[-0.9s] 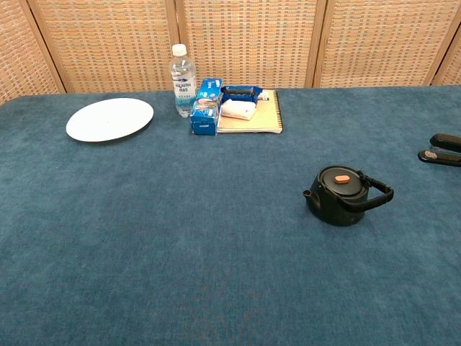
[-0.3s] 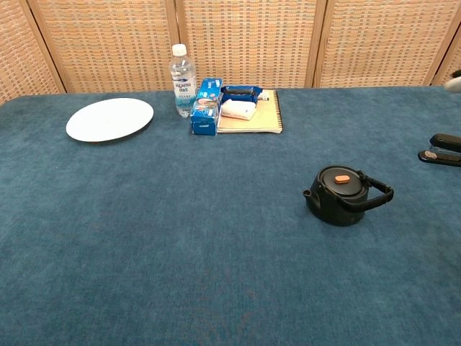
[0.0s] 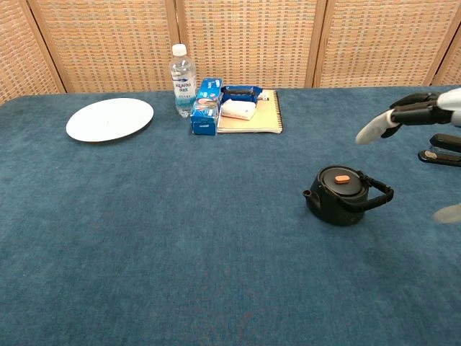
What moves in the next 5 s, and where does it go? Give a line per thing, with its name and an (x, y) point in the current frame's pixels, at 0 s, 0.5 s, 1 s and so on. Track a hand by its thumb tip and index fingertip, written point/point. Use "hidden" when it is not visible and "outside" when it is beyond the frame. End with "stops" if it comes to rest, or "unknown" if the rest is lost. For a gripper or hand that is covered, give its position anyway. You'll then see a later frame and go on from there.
five-fingered robot hand: (434, 216)/(357, 141) (395, 228)/(336, 174) (402, 240)/(349, 198) (405, 246)/(354, 207) (405, 255)/(356, 220) (400, 262)/(358, 231) (392, 257)/(358, 228) (385, 251)/(372, 223) (374, 246)/(379, 210) (340, 225)/(373, 190) (305, 193)/(364, 175)

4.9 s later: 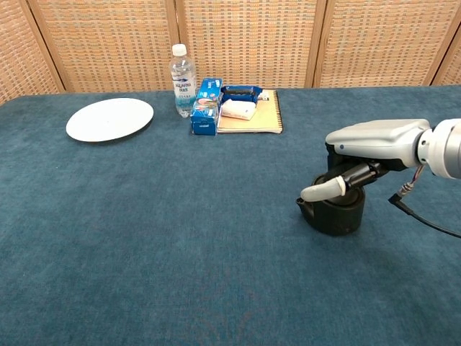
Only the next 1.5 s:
black teapot: (334, 200) (331, 197) (328, 191) (326, 182)
five-fingered robot hand: (301, 195)/(364, 176) (319, 185)/(363, 170) (319, 176)/(361, 163) (318, 165)/(361, 151)

